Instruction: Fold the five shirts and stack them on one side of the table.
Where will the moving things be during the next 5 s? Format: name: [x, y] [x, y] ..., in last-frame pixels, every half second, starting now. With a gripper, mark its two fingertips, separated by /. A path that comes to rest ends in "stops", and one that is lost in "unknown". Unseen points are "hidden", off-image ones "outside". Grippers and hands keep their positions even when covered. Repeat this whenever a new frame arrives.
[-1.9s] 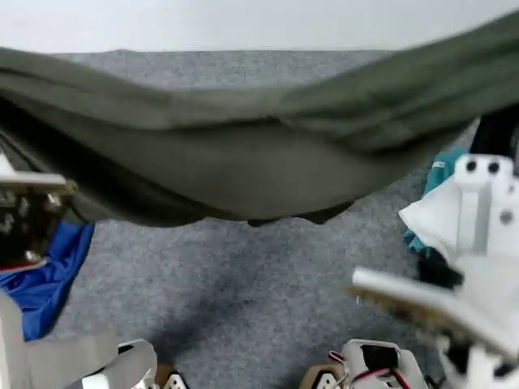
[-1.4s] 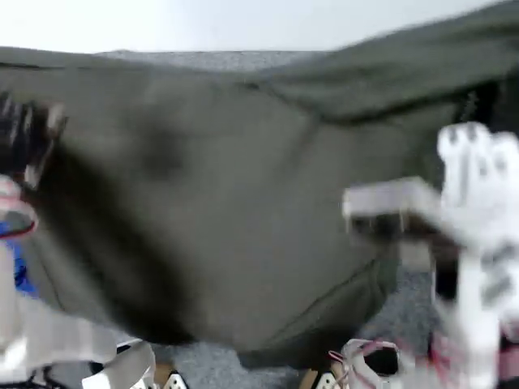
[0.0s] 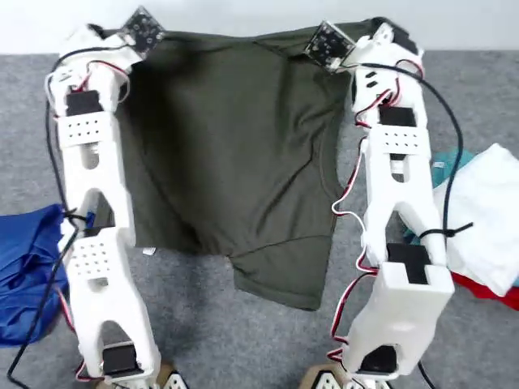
olive green T-shirt: [232, 152] [231, 171] [230, 191] [229, 209] [230, 210] stops
left gripper: [96, 39]/[100, 42] [104, 82]/[108, 85] [105, 128]/[109, 131] [105, 168]/[109, 169] [102, 177]/[109, 172] [98, 186]/[109, 175] [102, 186]/[115, 172] [116, 172]/[130, 160] [186, 186]/[202, 182] [265, 234]/[279, 242] [281, 279]/[286, 301]
right gripper: [373, 36]/[377, 32] [355, 76]/[360, 72] [335, 131]/[339, 127] [316, 184]/[320, 180] [305, 214]/[309, 210] [294, 245]/[299, 239] [290, 263]/[297, 255] [295, 263]/[308, 249] [380, 254]/[398, 247] [464, 246]/[483, 247] outside

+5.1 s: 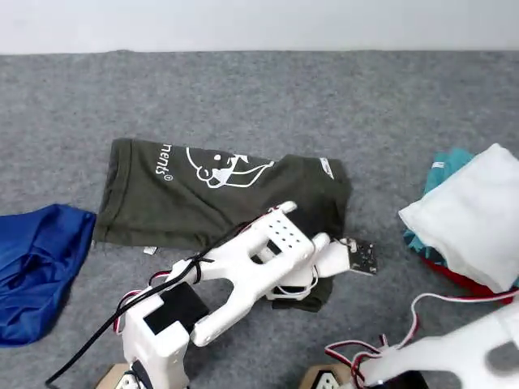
olive green T-shirt: [232, 213] [232, 211] [227, 203] [222, 196] [222, 196] [222, 196] [222, 196] [223, 196] [224, 197] [244, 197] [269, 198]
left gripper: [279, 282]/[281, 305] [284, 287]/[286, 292] [294, 250]/[298, 255] [289, 205]/[293, 209] [230, 190]/[239, 191] [170, 175]/[186, 172] [110, 160]/[132, 154] [115, 160]/[129, 156] [120, 159]/[126, 158] [187, 161]/[192, 163] [270, 165]/[275, 167]

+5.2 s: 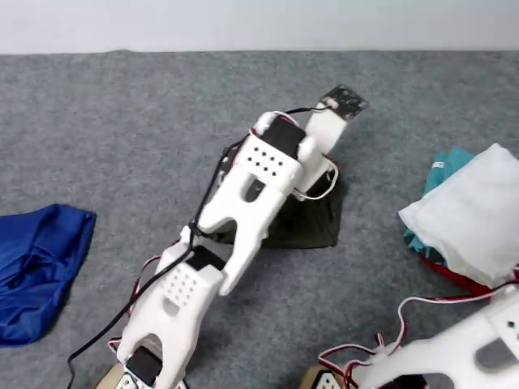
olive green T-shirt: [279, 198] [280, 199] [289, 206] [289, 206] [286, 208] [283, 211] stops
left gripper: [303, 166]/[308, 169] [316, 175]/[321, 178] [310, 170]/[328, 181] [252, 156]/[272, 164] [248, 153]/[262, 159] [245, 151]/[253, 155] [239, 149]/[246, 152] [230, 148]/[241, 152] [190, 119]/[208, 121] [116, 111]/[134, 108] [96, 117]/[114, 113]
right gripper: outside outside outside [454, 267]/[474, 270] [449, 265]/[469, 268] [444, 263]/[464, 266] [441, 262]/[461, 264] [441, 262]/[461, 264] [419, 245]/[439, 247] [353, 193]/[373, 192] [331, 166]/[350, 166]

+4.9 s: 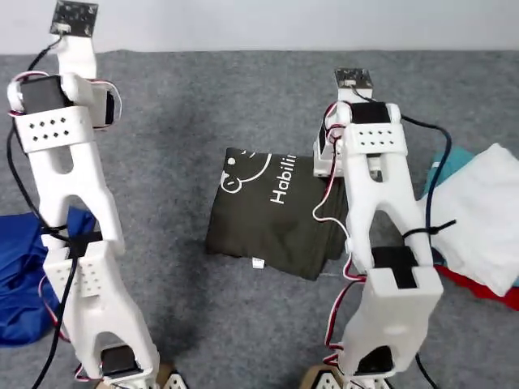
olive green T-shirt: [279, 211] [279, 211] [279, 211] [281, 203] [281, 205] [282, 206] [283, 206] [283, 207] [283, 207] [293, 202] [309, 193]
left gripper: [96, 116]/[114, 113] [97, 119]/[115, 116] [98, 122]/[116, 119] [98, 122]/[116, 119] [98, 122]/[116, 119] [87, 135]/[104, 131] [75, 147]/[92, 142] [71, 152]/[88, 147] stops
right gripper: [331, 166]/[351, 165] [333, 167]/[345, 167] [335, 169]/[340, 169] [336, 153]/[341, 152] [335, 147]/[354, 144] [323, 180]/[337, 178] [311, 214]/[320, 212] [307, 215]/[313, 214] [305, 209]/[311, 208] [318, 193]/[324, 192] [341, 165]/[349, 165]

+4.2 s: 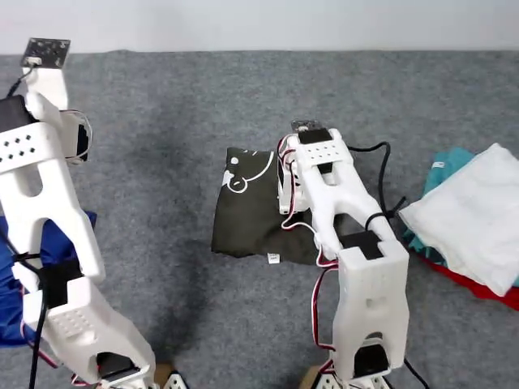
olive green T-shirt: [283, 207] [299, 198] [316, 190] [332, 182] [332, 182] [332, 182] [332, 183] [348, 177] [401, 168] [452, 171] [469, 189]
right gripper: [303, 210]/[309, 209] [327, 182]/[334, 181] [351, 154]/[359, 153] [375, 126]/[384, 126] [352, 139]/[371, 155] [335, 152]/[360, 178] [341, 164]/[353, 177] [362, 159]/[367, 163] [418, 138]/[423, 141] [478, 143]/[483, 146] [501, 158]/[506, 161]

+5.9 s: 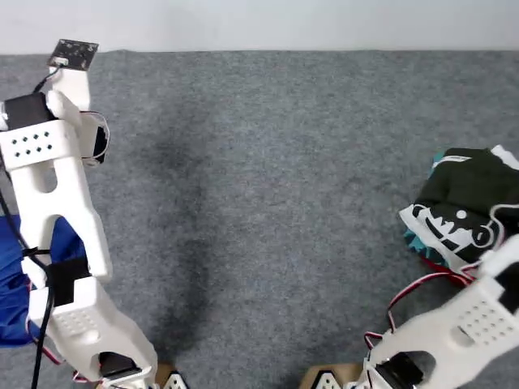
right gripper: outside [495, 189]/[510, 196] [463, 183]/[477, 186] [445, 169]/[461, 171] [446, 165]/[461, 166] [458, 157]/[470, 158] [477, 141]/[487, 143] [483, 141]/[493, 144] [475, 146]/[486, 149] [460, 152]/[472, 153] [456, 165]/[467, 168]

